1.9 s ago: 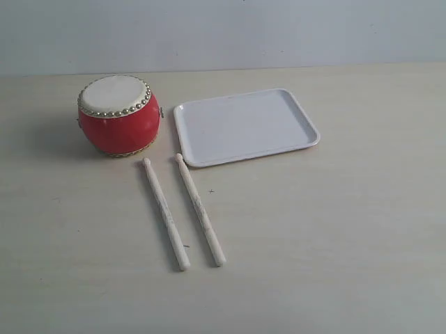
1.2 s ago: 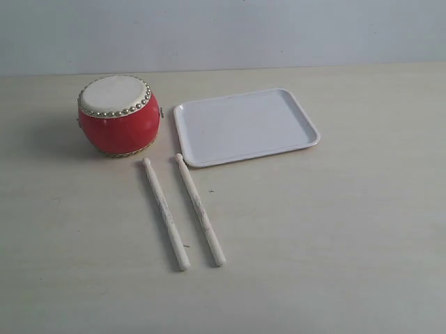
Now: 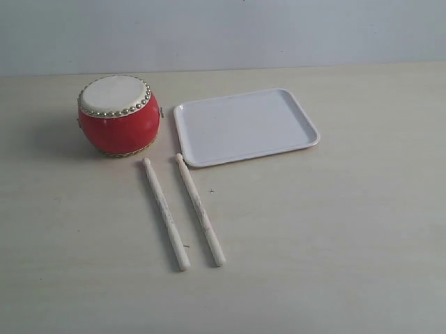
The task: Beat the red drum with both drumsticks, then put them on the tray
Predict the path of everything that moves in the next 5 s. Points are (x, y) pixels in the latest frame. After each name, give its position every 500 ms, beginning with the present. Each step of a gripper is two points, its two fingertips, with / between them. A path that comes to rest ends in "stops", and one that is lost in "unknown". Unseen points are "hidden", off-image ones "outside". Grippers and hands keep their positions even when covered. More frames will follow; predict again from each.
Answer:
robot's left gripper: outside outside outside outside outside outside outside outside outside (7, 106)/(8, 106) (109, 167)/(110, 167)

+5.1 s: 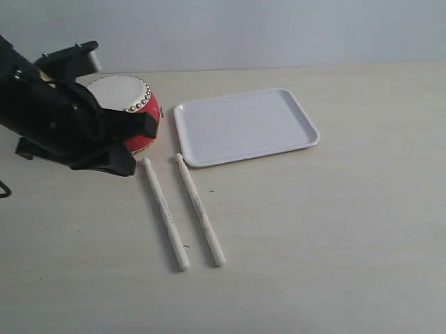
white wooden drumstick: (165, 214) (165, 214) (165, 214) (165, 214) (164, 213) (159, 215) (153, 196) (122, 137) (73, 61) hidden hidden
robot's left gripper: (129, 170)/(129, 170) (142, 201)/(160, 200) (152, 206)/(176, 199) (158, 206)/(179, 199) (162, 205)/(173, 202) (160, 205)/(171, 203) (156, 190)/(167, 189) (148, 140)/(159, 142) (74, 27)/(89, 29) outside outside

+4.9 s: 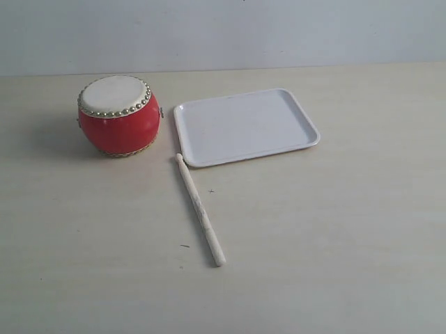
robot's right gripper: outside outside outside outside (439, 76)/(440, 76) (395, 96)/(395, 95) (394, 98)/(394, 98) (398, 86)/(398, 86) (443, 15)/(443, 15) (350, 109)/(350, 109) (294, 171)/(294, 171)

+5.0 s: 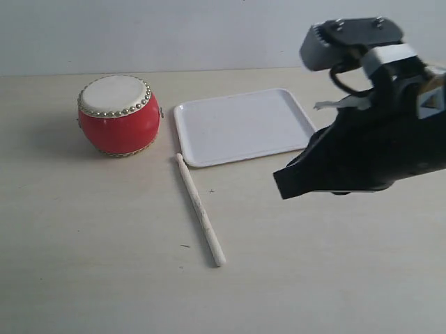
white wooden drumstick: hidden hidden hidden hidden hidden hidden hidden hidden (49, 82) (24, 75) (27, 73)
white wooden drumstick: (200, 209) (200, 209) (200, 209) (200, 209) (200, 209) (204, 208) (204, 205) (206, 157) (207, 110) (199, 66) (199, 61)
robot's left gripper: outside outside outside outside outside outside outside outside (53, 74)/(67, 81) (10, 66)/(24, 78) (19, 71)/(32, 80)
robot's right gripper: (294, 171)/(294, 171) (253, 199)/(256, 197) (216, 200)/(238, 190) (188, 199)/(210, 190) (175, 206)/(199, 196) (194, 213)/(212, 203) (198, 210)/(206, 205) (191, 175)/(200, 170) (196, 114)/(205, 108) (198, 70)/(206, 61) (195, 67)/(201, 58)

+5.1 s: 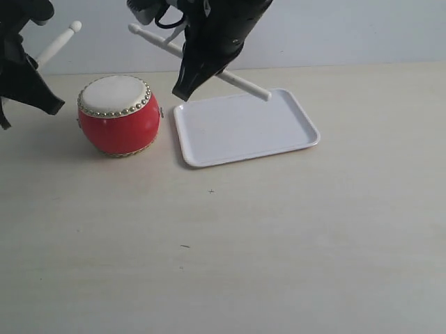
white wooden drumstick: (29, 72) (32, 80) (35, 88) (37, 95) (40, 100) (37, 90) (40, 99) (22, 77) (44, 108) (36, 102) (29, 71)
white wooden drumstick: (199, 62) (195, 71) (191, 80) (188, 89) (188, 98) (190, 99) (189, 86) (187, 109) (184, 68) (184, 98) (184, 124)
robot's left gripper: (24, 71)/(36, 80) (25, 73)/(34, 84) (29, 91)/(36, 102) (36, 91)/(43, 102) (27, 116)/(32, 127) (20, 79)/(28, 90) (35, 123)/(41, 133) (19, 84)/(27, 94) (33, 115)/(40, 124) (28, 119)/(35, 128) (7, 76)/(18, 86)
robot's right gripper: (196, 71)/(202, 61) (181, 87)/(184, 76) (189, 89)/(191, 78) (186, 91)/(188, 80) (185, 97)/(188, 86) (190, 119)/(192, 109) (183, 64)/(187, 53) (189, 126)/(192, 117) (179, 73)/(184, 63) (182, 105)/(187, 95) (188, 142)/(192, 133)

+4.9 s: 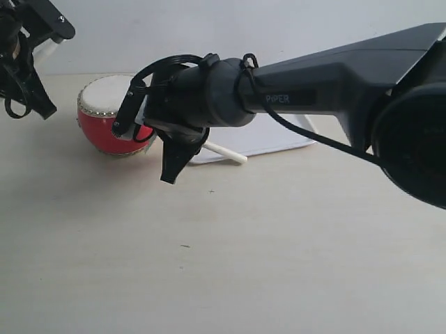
white wooden drumstick: (21, 72) (72, 66) (173, 53) (212, 81) (213, 108) (221, 124) (225, 129) stops
white wooden drumstick: (184, 135) (197, 87) (252, 71) (251, 88) (248, 106) (247, 120) (247, 126) stops
robot's left gripper: (8, 79)/(18, 89) (67, 53)/(78, 60) (182, 24)/(192, 28) (214, 77)/(223, 80) (215, 92)/(223, 94) (213, 114)/(213, 114) (209, 119)/(209, 119) (209, 119)/(209, 119) (211, 80)/(211, 80) (161, 26)/(161, 26) outside
robot's right gripper: (188, 144)/(192, 135) (183, 81)/(189, 70) (267, 58)/(275, 52) (243, 87)/(251, 83) (240, 104)/(247, 100) (242, 120)/(249, 116) (241, 128)/(248, 124) (241, 131)/(255, 121) (252, 96)/(267, 87) (258, 57)/(258, 57) outside

